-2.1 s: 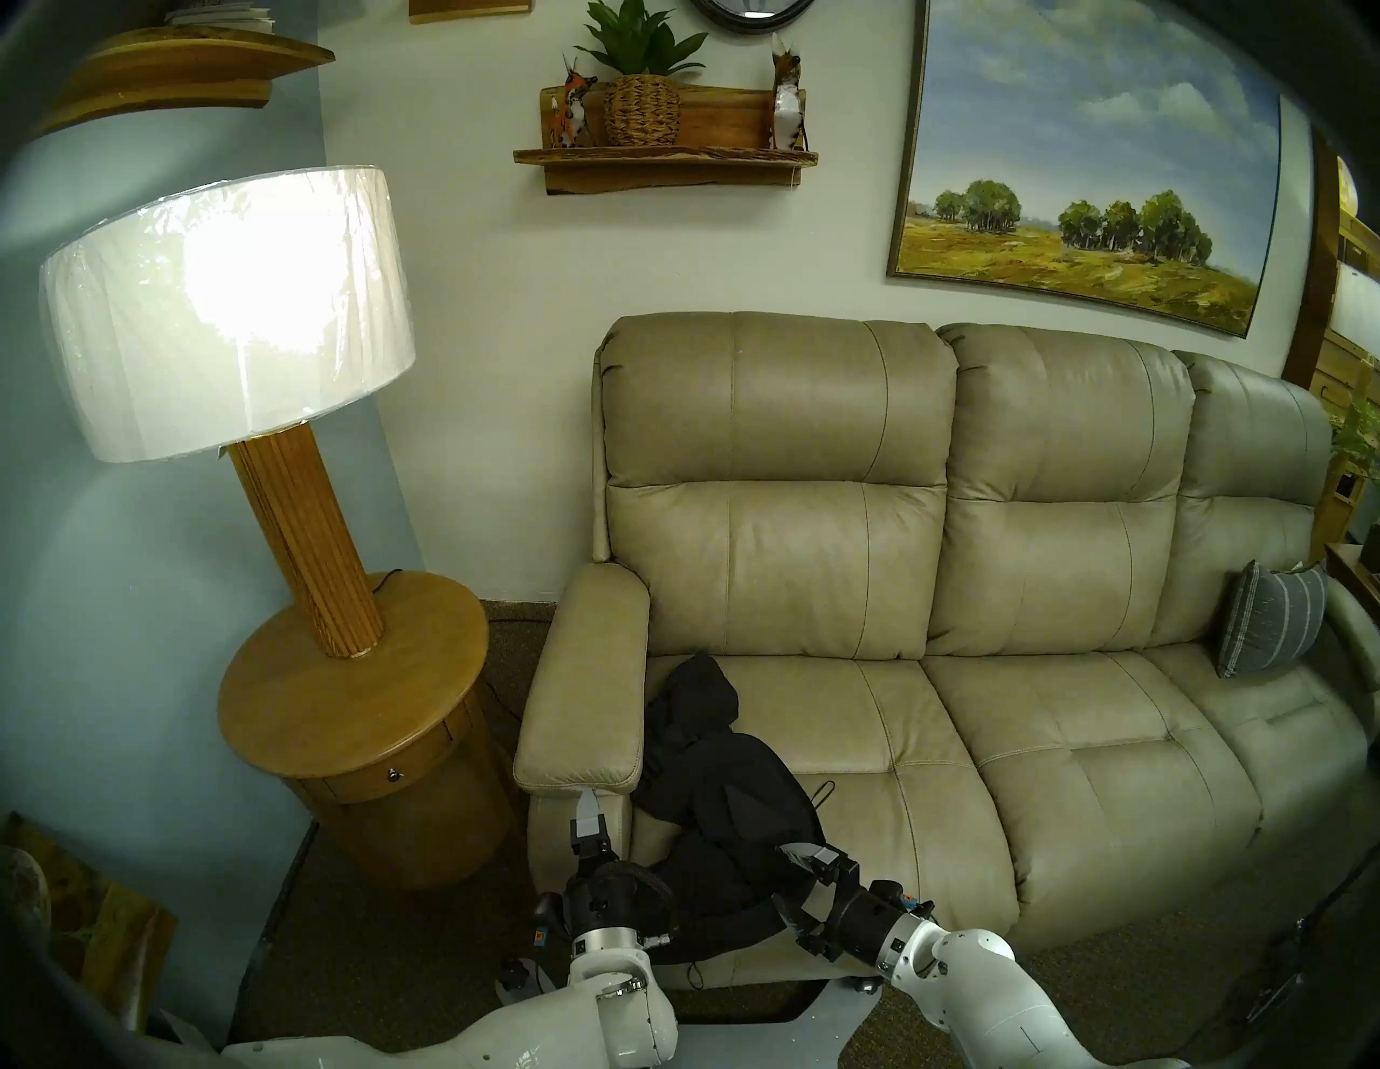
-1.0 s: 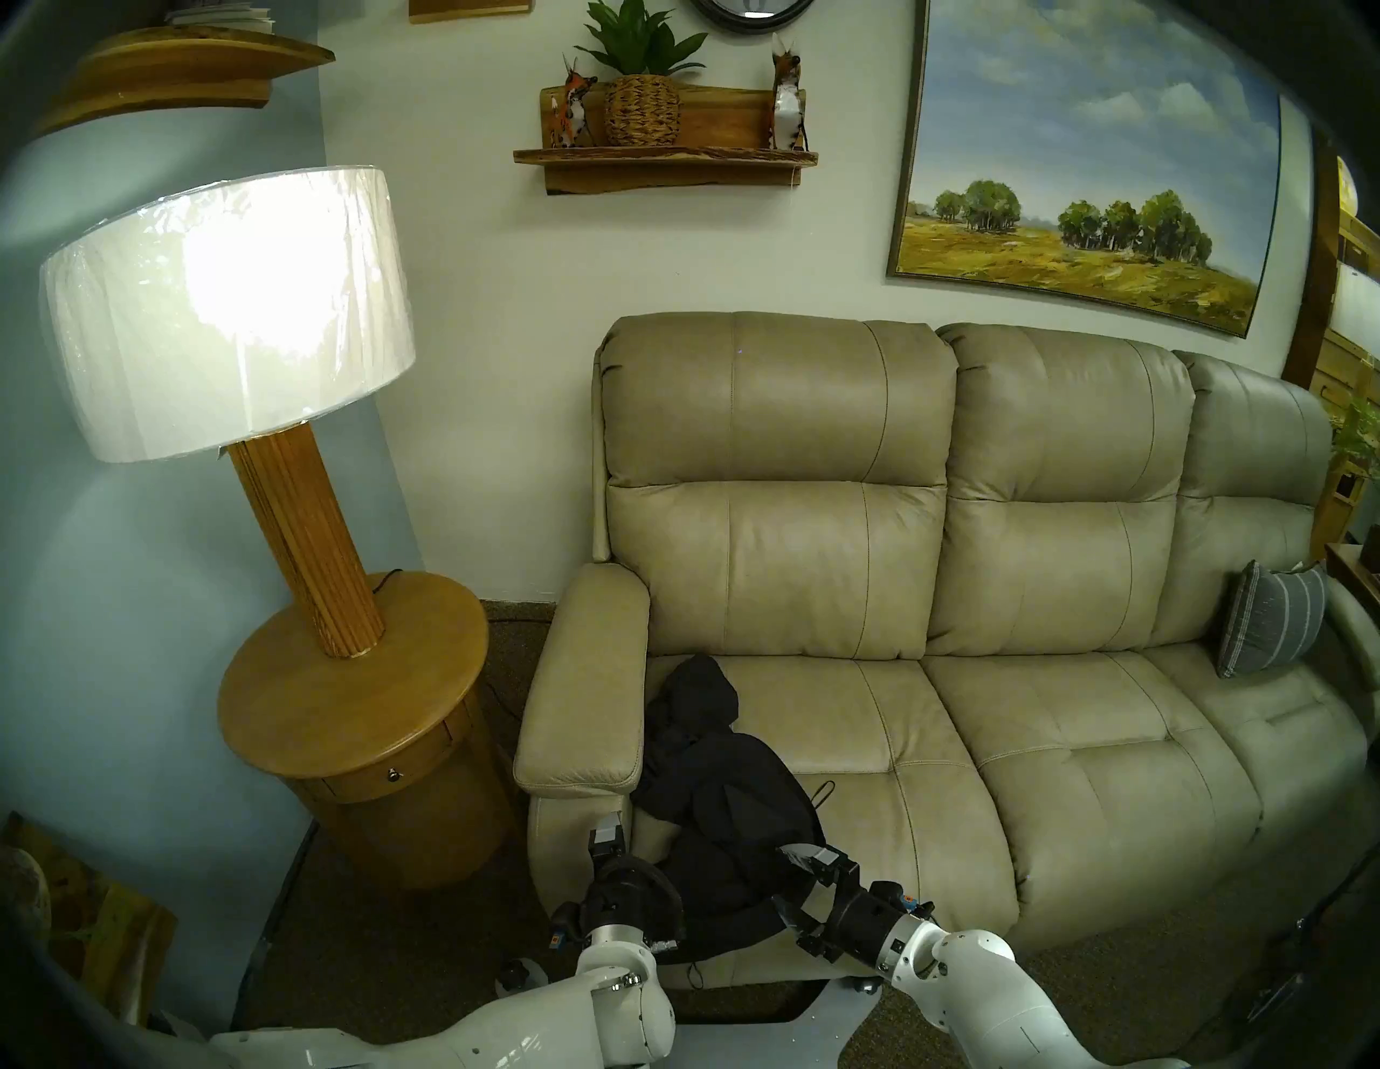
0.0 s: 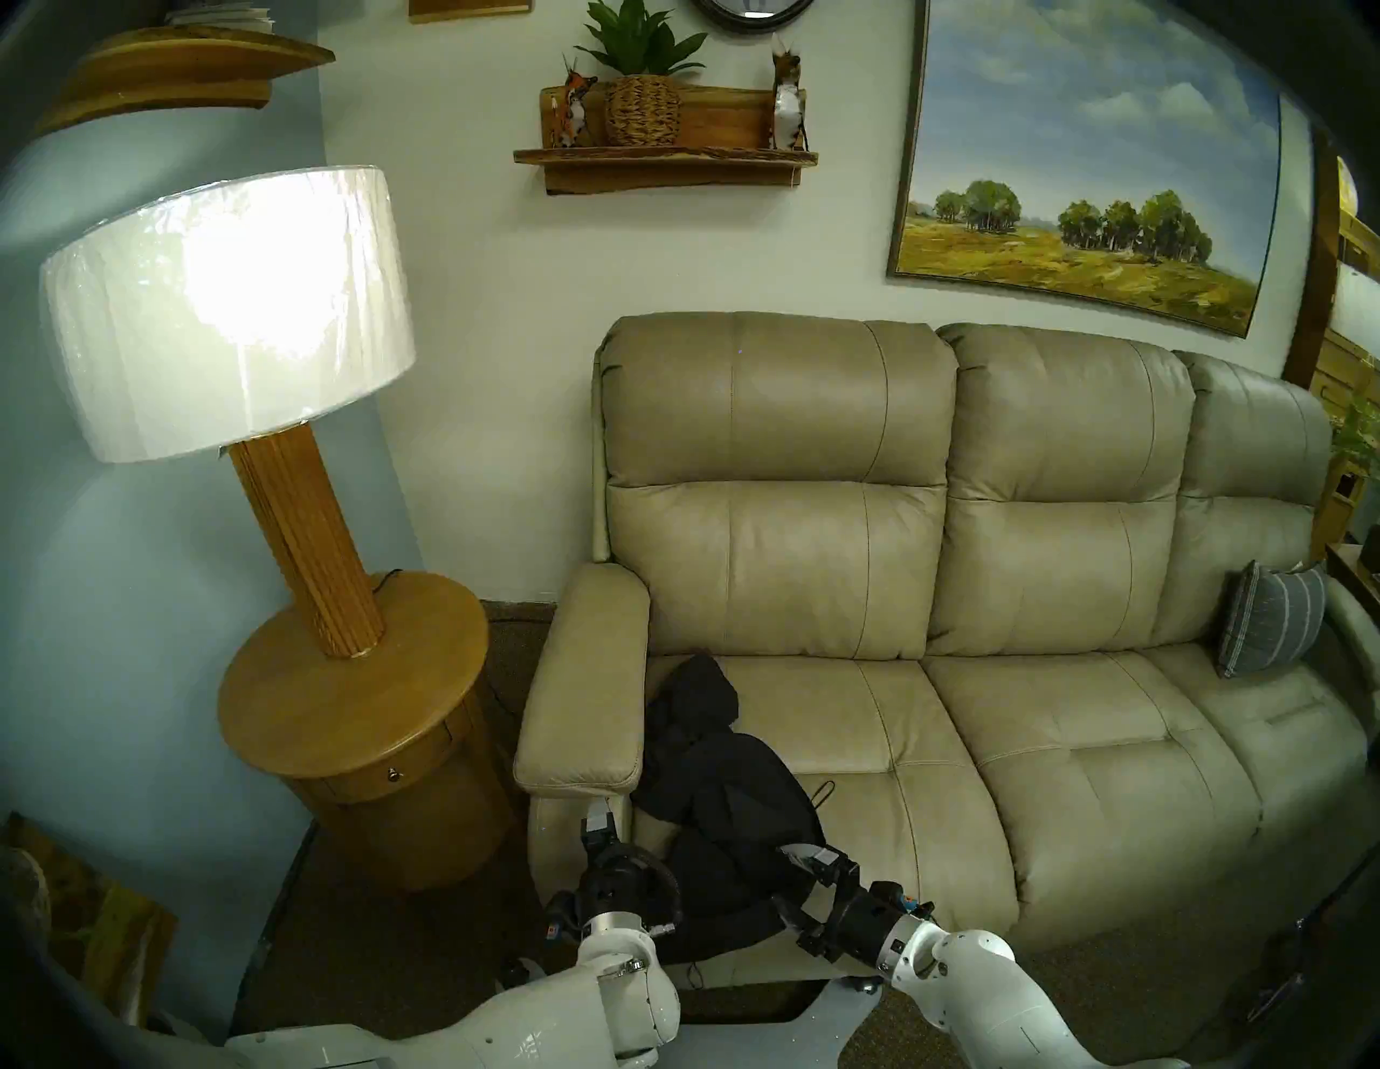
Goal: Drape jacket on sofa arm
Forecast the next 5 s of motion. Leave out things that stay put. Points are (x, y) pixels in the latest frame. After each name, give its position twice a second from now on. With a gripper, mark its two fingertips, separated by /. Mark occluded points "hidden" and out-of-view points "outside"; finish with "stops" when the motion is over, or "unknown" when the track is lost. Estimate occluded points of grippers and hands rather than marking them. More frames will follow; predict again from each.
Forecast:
robot's left gripper: (618, 841)/(602, 801) (660, 887)/(650, 841) (683, 905)/(676, 855) (695, 920)/(690, 868) (672, 952)/(669, 899) (658, 973)/(653, 919) (641, 993)/(636, 939) (626, 1012)/(621, 958) (612, 1018)/(606, 966) (596, 1016)/(589, 965) (584, 1012)/(577, 963)
robot's right gripper: (773, 895)/(778, 848) (774, 896)/(778, 849) (774, 898)/(779, 851) (774, 898)/(779, 851) (775, 900)/(779, 853) (794, 961)/(792, 912) (773, 967)/(767, 919) (743, 963)/(734, 917) (730, 970)/(717, 924) (712, 945)/(710, 938) (672, 905)/(672, 904)

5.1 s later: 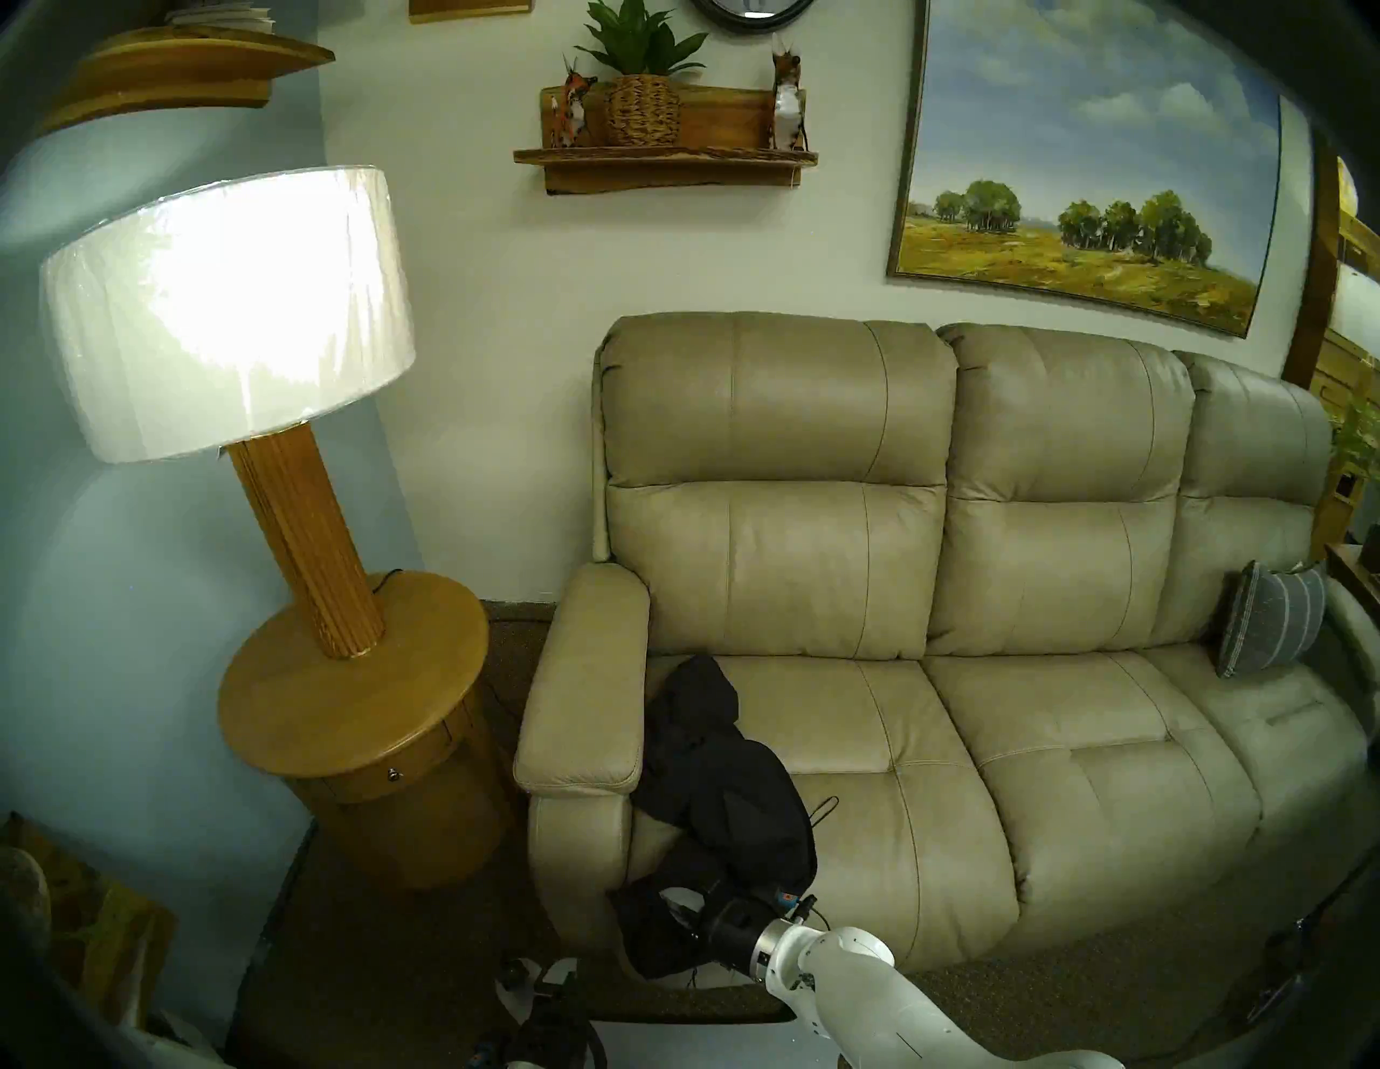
black jacket: (714, 830) (684, 823) (671, 821) (668, 821) (669, 819) (670, 817) (671, 814) (676, 811) (680, 806) (680, 795) (671, 777)
robot's left gripper: (582, 1010)/(575, 962) (576, 1006)/(569, 959) (570, 1004)/(563, 958) (571, 959)/(562, 917) (578, 914)/(562, 875) (570, 910)/(547, 873) (576, 878)/(545, 845) (583, 849)/(552, 827) (588, 833)/(586, 832) (593, 802)/(591, 801) (584, 725)/(583, 725)
robot's right gripper: (660, 893)/(660, 892) (600, 839)/(599, 838) (550, 812)/(550, 810) (537, 813)/(536, 812) (531, 806)/(531, 805) (532, 796)/(531, 795) (534, 794)/(534, 792) (545, 792)/(544, 791) (558, 794)/(558, 793) (626, 802)/(617, 767) (741, 882)/(733, 843)

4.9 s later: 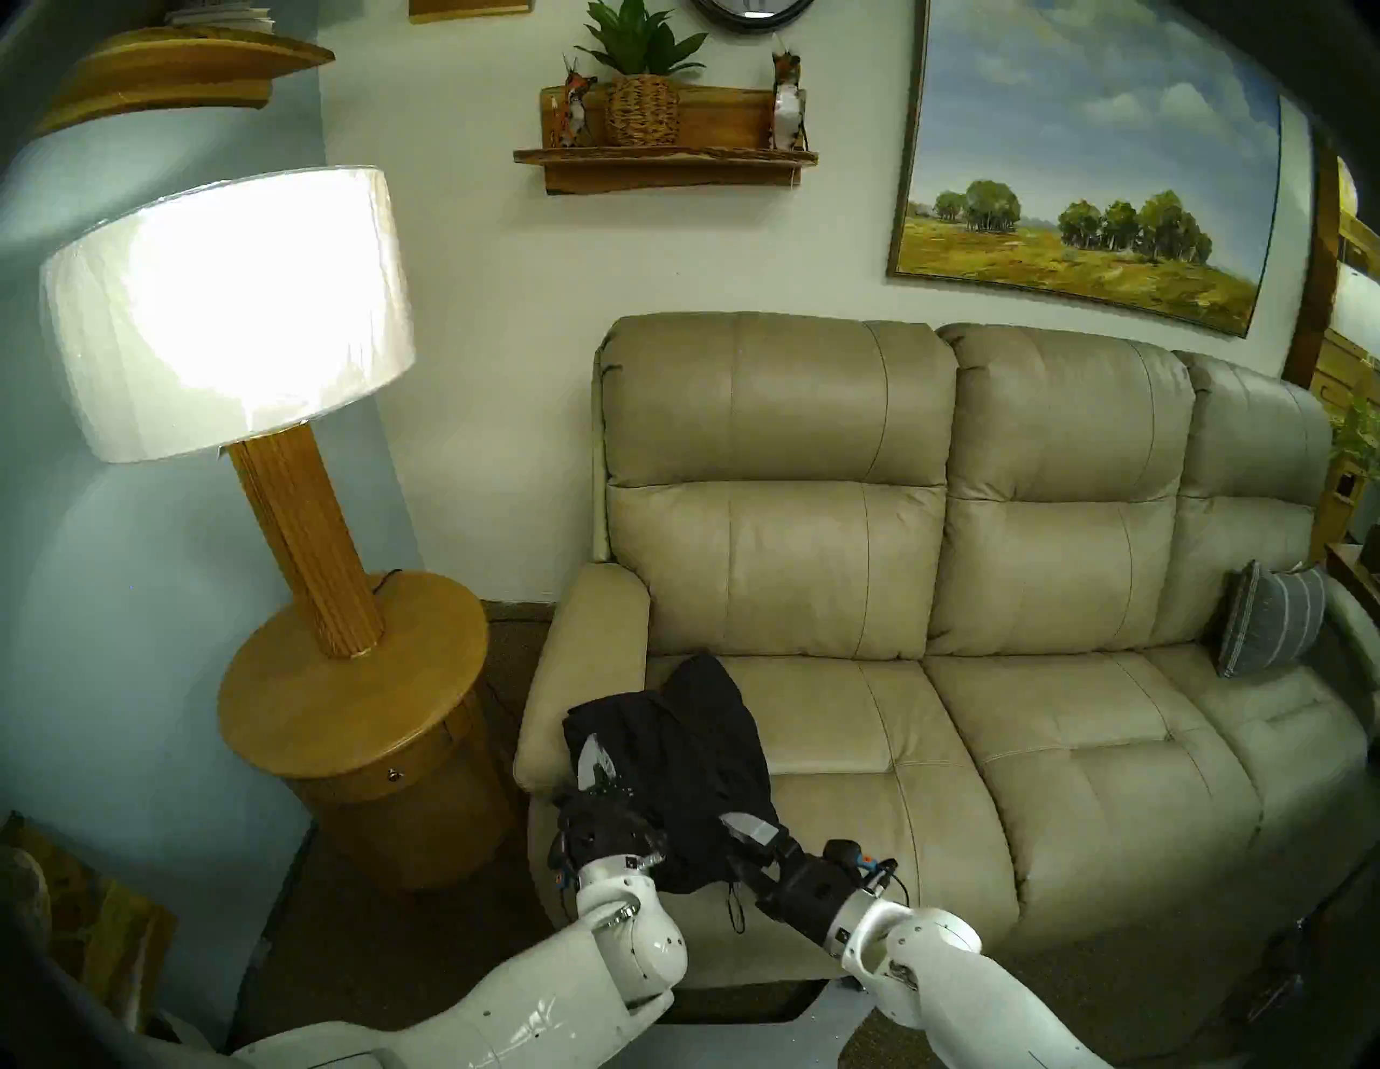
black jacket: (675, 776) (657, 784) (646, 793) (645, 804) (649, 811) (655, 820) (664, 832) (671, 824) (671, 782) (652, 767) (645, 775)
robot's left gripper: (593, 740)/(592, 739) (525, 714)/(524, 713) (452, 722)/(451, 721) (439, 773)/(438, 772) (457, 780)/(448, 775) (500, 813)/(459, 790) (525, 850)/(504, 836) (565, 811)/(561, 808) (562, 702)/(558, 699) (503, 673)/(498, 671) (455, 730)/(450, 728)
robot's right gripper: (727, 854)/(719, 815) (795, 950)/(791, 910) (808, 961)/(809, 920) (798, 983)/(799, 942) (798, 980)/(799, 940) (787, 968)/(788, 927) (744, 994)/(739, 952) (707, 997)/(698, 955) (715, 1007)/(706, 966) (729, 1011)/(719, 970) (723, 1019)/(713, 977)

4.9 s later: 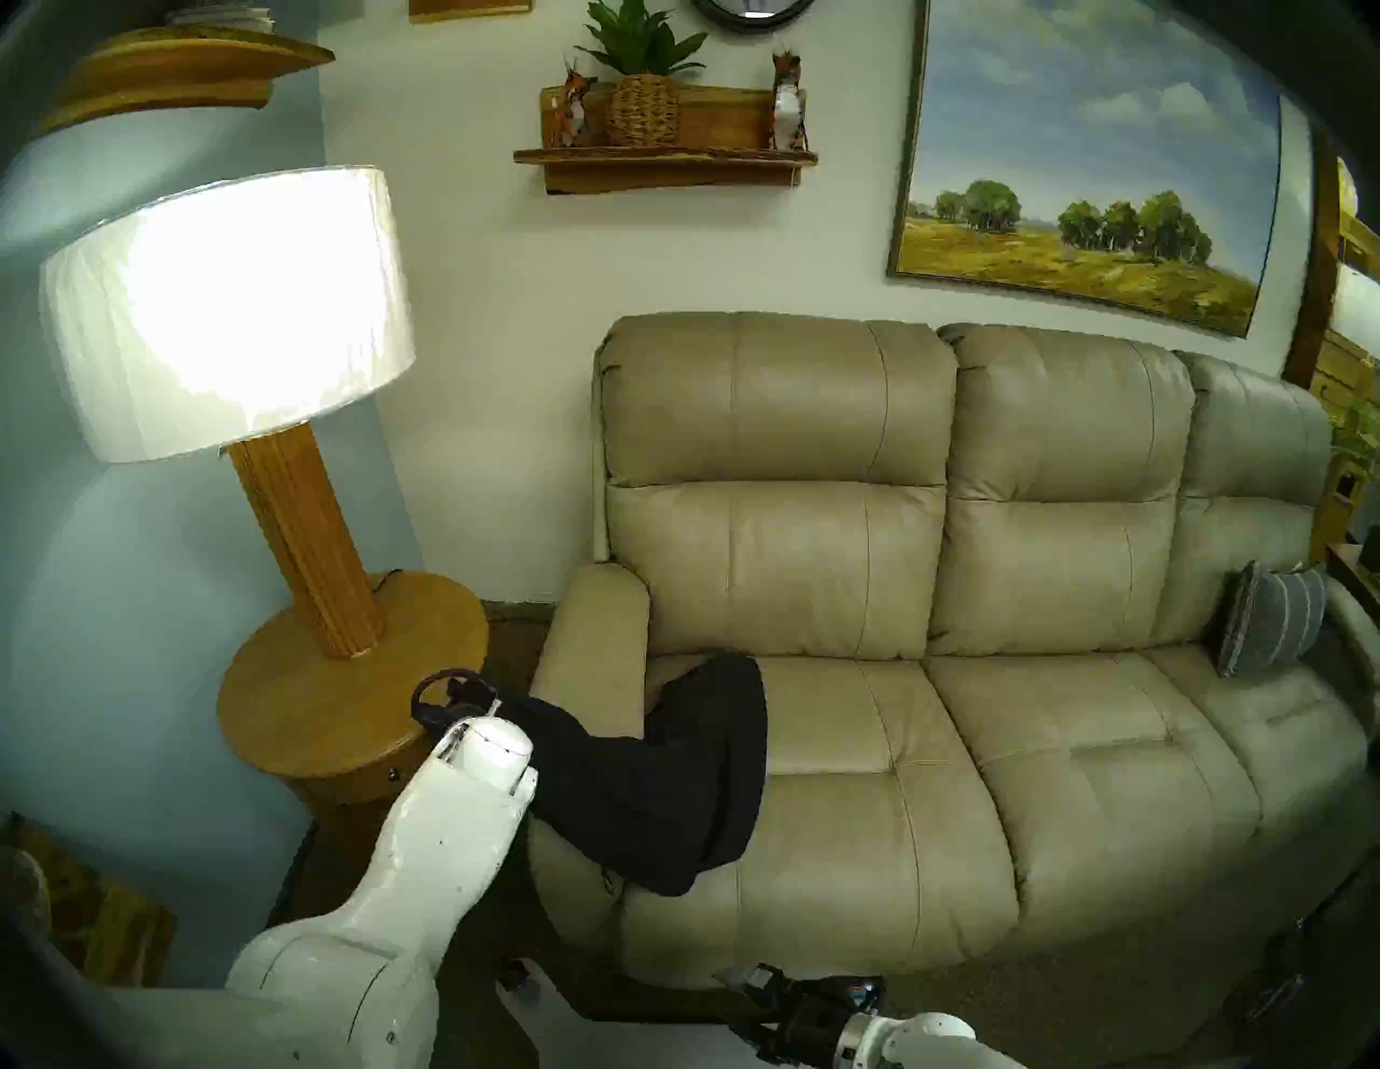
black jacket: (645, 774) (645, 778) (649, 793) (656, 807) (670, 821) (681, 833) (685, 841) (688, 848) (700, 853) (713, 840) (722, 817)
robot's left gripper: (457, 719)/(452, 717) (461, 757)/(450, 751) (483, 778)/(443, 751) (490, 813)/(454, 785) (509, 853)/(482, 825) (551, 888)/(528, 851) (549, 891)/(531, 848) (544, 928)/(525, 885) (565, 975)/(546, 931) (664, 918)/(654, 872) (681, 868)/(679, 859)

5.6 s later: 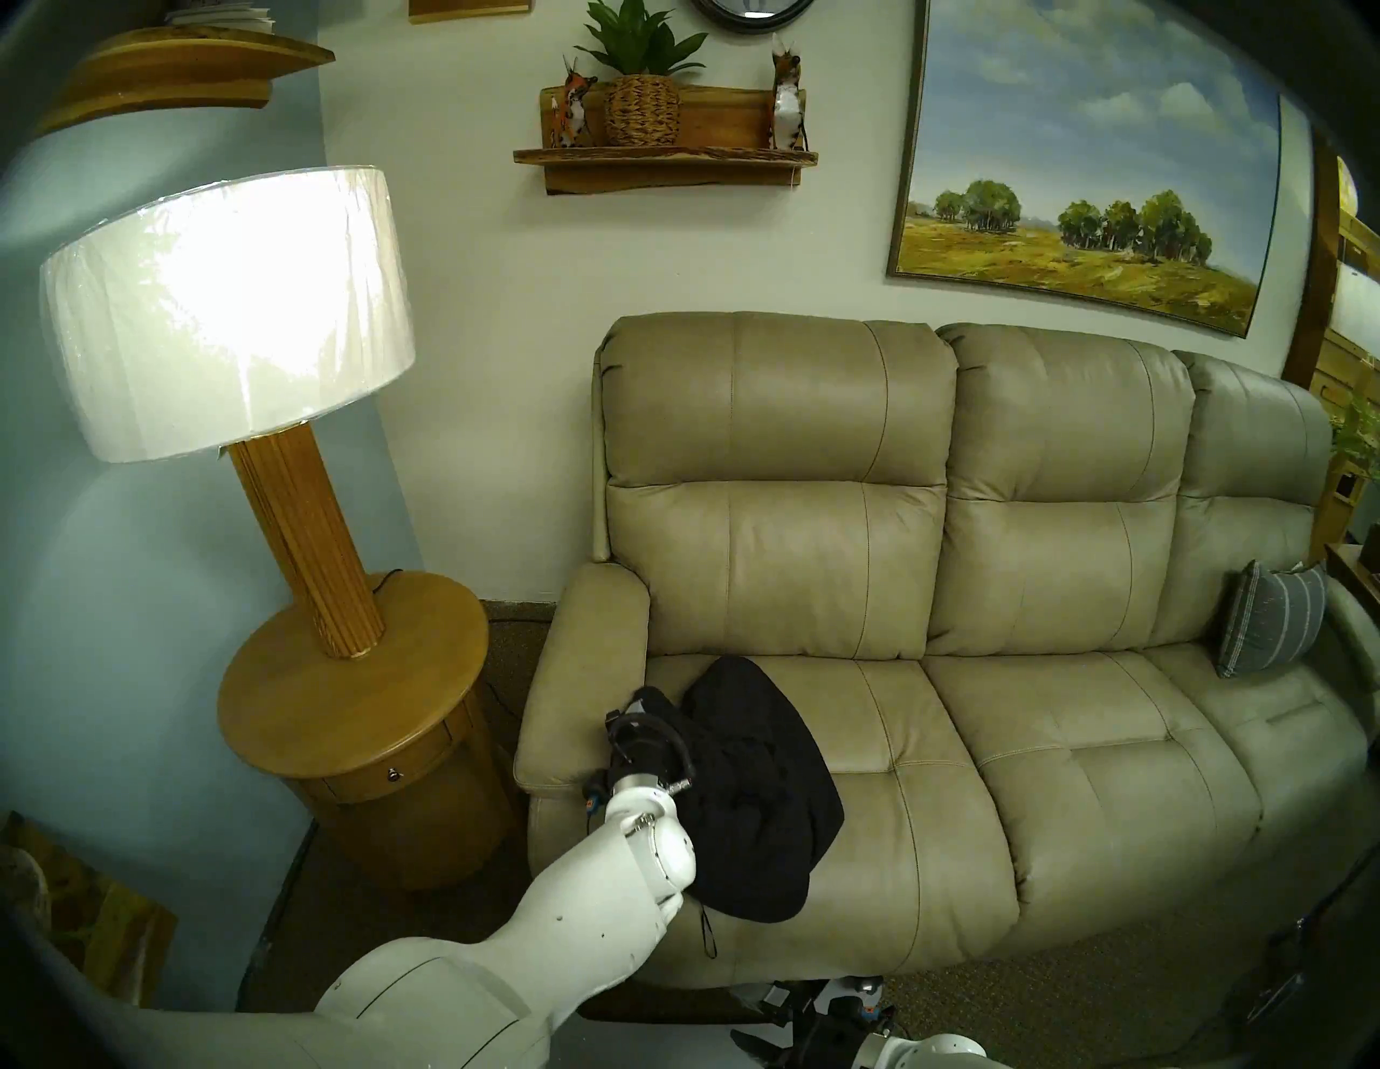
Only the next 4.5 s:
black jacket: (733, 789) (679, 750) (625, 710) (613, 705) (616, 711) (621, 719) stops
robot's left gripper: (641, 707)/(636, 700) (519, 653)/(512, 647) (412, 701)/(404, 698) (408, 717)/(399, 714) (431, 728)/(392, 716) (472, 773)/(427, 758) (483, 793)/(439, 778) (498, 870)/(458, 851) (515, 897)/(479, 871) (546, 853)/(523, 822)
robot's right gripper: (731, 1033)/(727, 992) (732, 1049)/(727, 1008) (733, 1068)/(727, 1029) outside/(715, 1045) outside/(712, 1043) outside/(712, 1040) outside/(717, 1038) (727, 1068)/(718, 1033) (723, 1066)/(716, 1030) (727, 1049)/(728, 1009)

